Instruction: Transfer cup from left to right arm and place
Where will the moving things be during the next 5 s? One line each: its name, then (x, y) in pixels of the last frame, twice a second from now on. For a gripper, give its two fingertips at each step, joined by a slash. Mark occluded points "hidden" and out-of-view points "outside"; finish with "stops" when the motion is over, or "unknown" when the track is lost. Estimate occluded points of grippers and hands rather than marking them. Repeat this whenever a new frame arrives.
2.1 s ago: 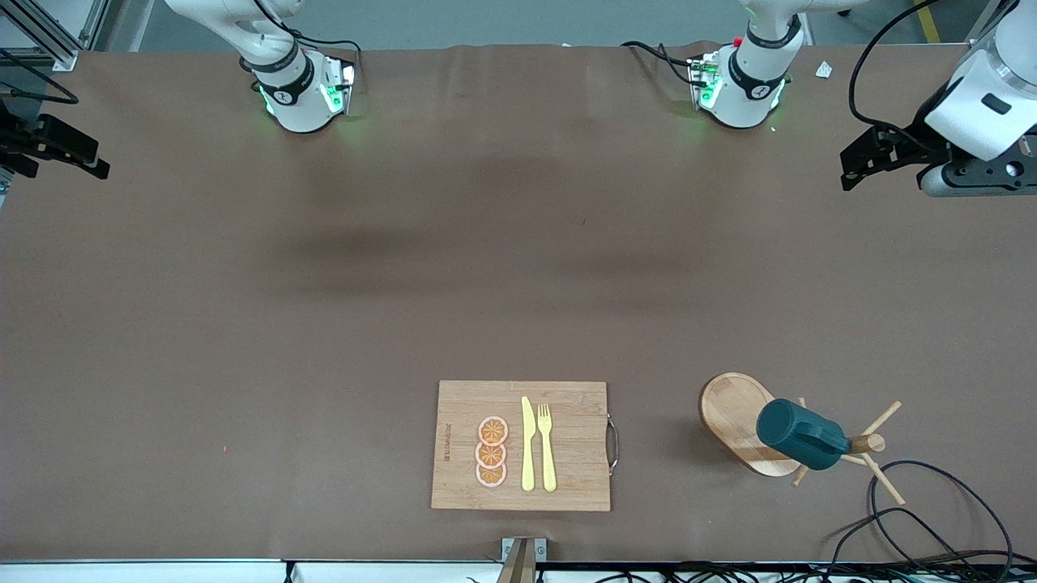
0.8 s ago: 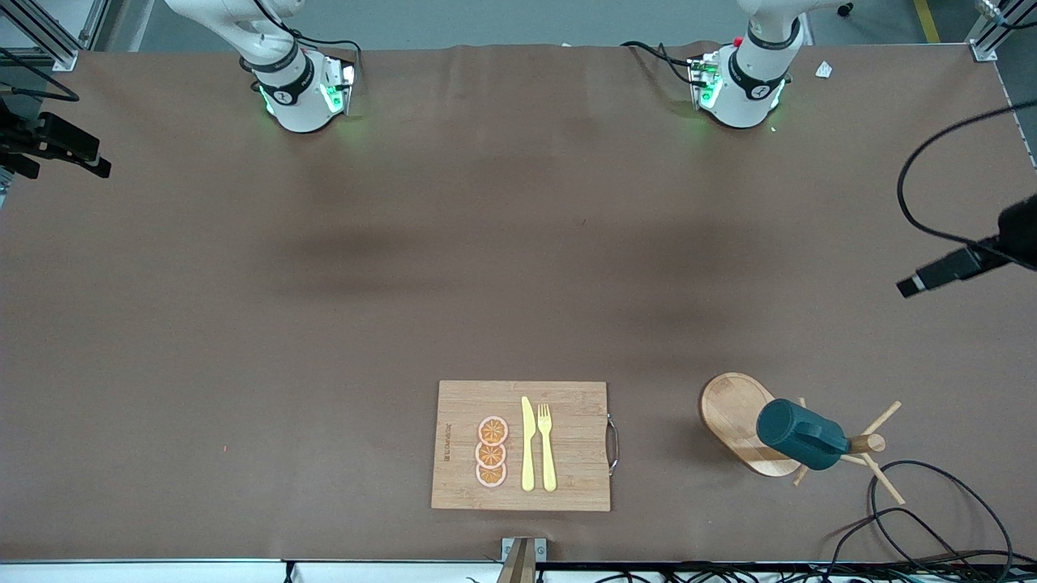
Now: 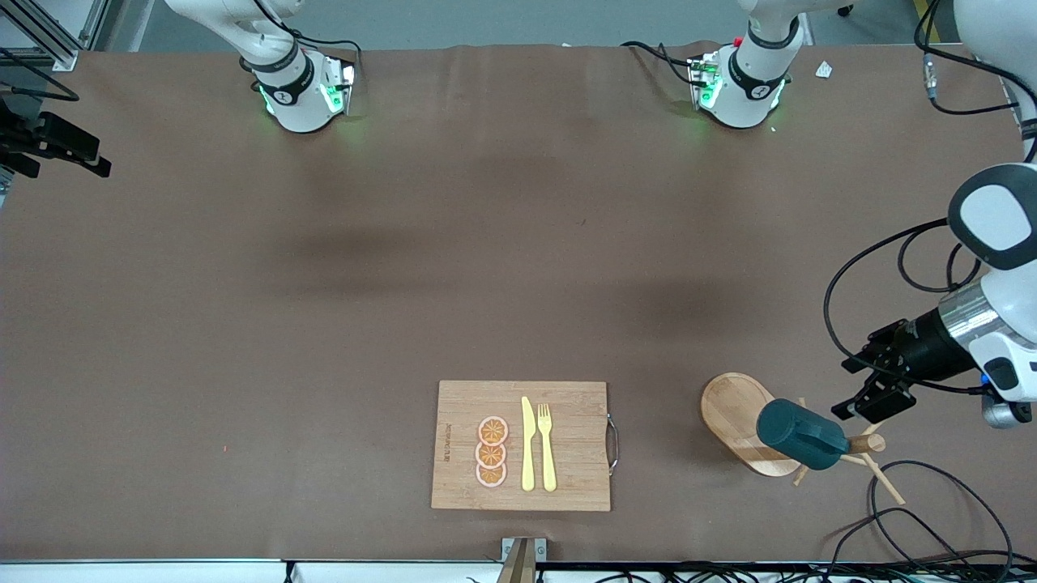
robot's left gripper: (837, 413)/(846, 370) (824, 442)/(822, 396) (802, 447)/(802, 402) (798, 454)/(798, 408) (799, 456)/(799, 411) (800, 455)/(799, 414) (805, 456)/(803, 419) (805, 457)/(803, 419) (800, 454)/(798, 417) (801, 453)/(799, 426) (802, 451)/(800, 427)

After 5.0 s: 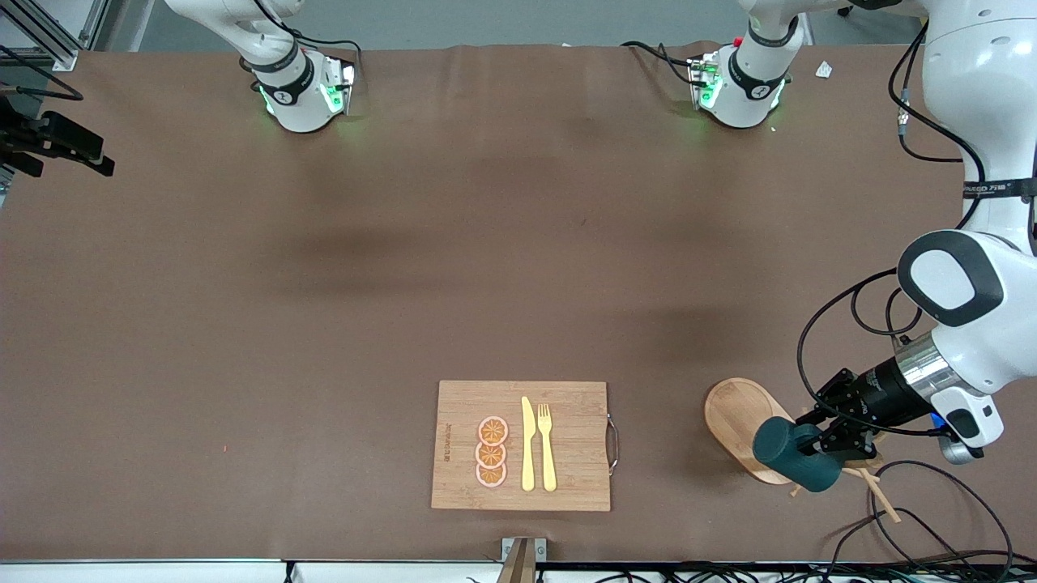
dark teal cup: (797, 453) (797, 453) (796, 448) (794, 442) (733, 408) (605, 354) (534, 337) (484, 321) (468, 308) (452, 295) (448, 291)
robot's left gripper: (802, 451)/(800, 427) (804, 447)/(803, 432) (803, 442)/(802, 430) (801, 431)/(801, 420) (752, 400)/(754, 390) (599, 334)/(608, 328) (503, 300)/(515, 297) (468, 297)/(479, 297) (447, 287)/(457, 288) (447, 277)/(457, 278) (433, 248)/(473, 246)

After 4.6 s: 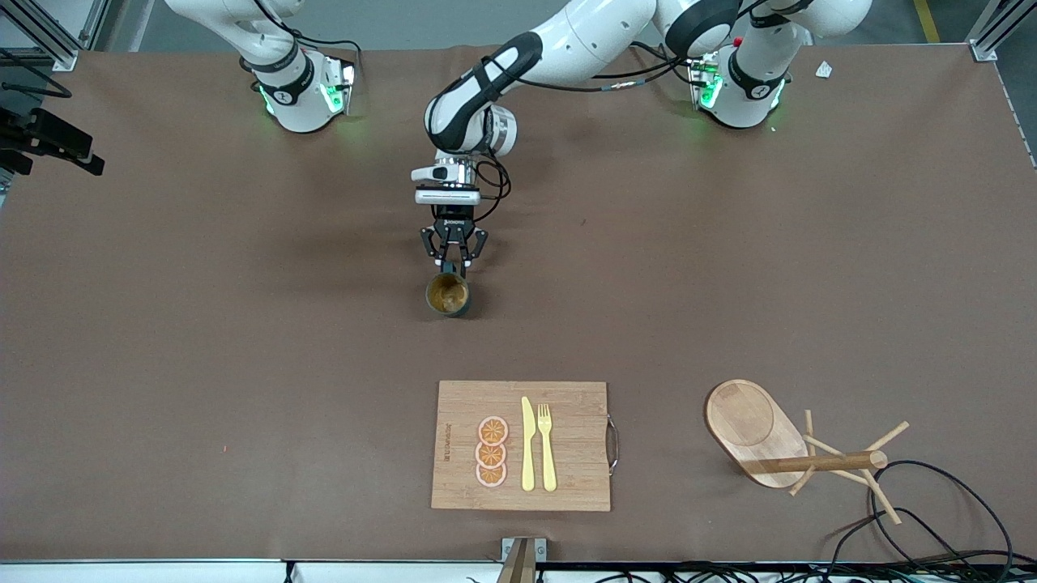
dark teal cup: (447, 291) (448, 291) (449, 291) (449, 291) (449, 291) (449, 291) (449, 291) (449, 291) (449, 291) (449, 291) (409, 290)
robot's left gripper: (443, 274)/(461, 276) (429, 228)/(470, 224) (412, 167)/(454, 156) (455, 177)/(500, 155) (605, 263)/(651, 228) (770, 320)/(824, 288) (883, 288)/(955, 272) (890, 217)/(965, 213) (854, 170)/(924, 170) stops
robot's right gripper: (32, 168)/(99, 169) (37, 174)/(104, 174) (77, 217)/(136, 219) (118, 250)/(173, 251) (199, 266)/(249, 272) (287, 272)/(334, 284) (359, 270)/(402, 282) (401, 279)/(442, 286) (421, 285)/(442, 289) (428, 288)/(429, 288) (385, 293)/(387, 293)

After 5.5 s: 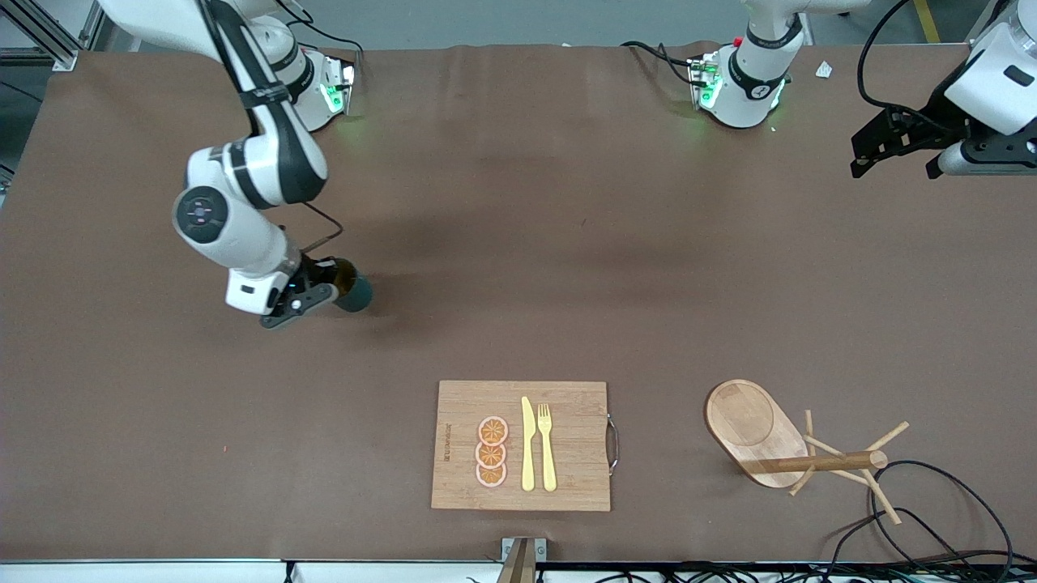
dark teal cup: (345, 285) (277, 282) (250, 278) stops
robot's right gripper: (323, 294)/(325, 293) (245, 295)/(246, 294) (219, 288)/(220, 287) (222, 281)/(224, 280) (217, 284)/(218, 283) (213, 286)/(223, 280) (195, 292)/(232, 270) (172, 282)/(215, 264) (142, 267)/(191, 254) (108, 251)/(162, 241) (76, 235)/(135, 230)

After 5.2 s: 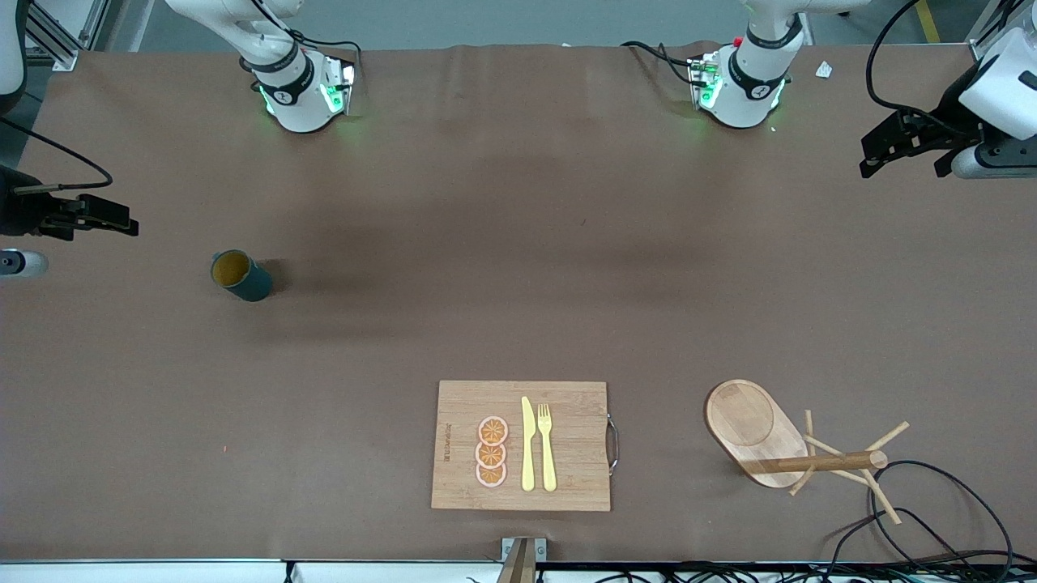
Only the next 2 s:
robot's right gripper: (73, 234)/(134, 229) (59, 223)/(121, 220) (48, 216)/(113, 213) (50, 213)/(114, 210) (43, 192)/(108, 189)

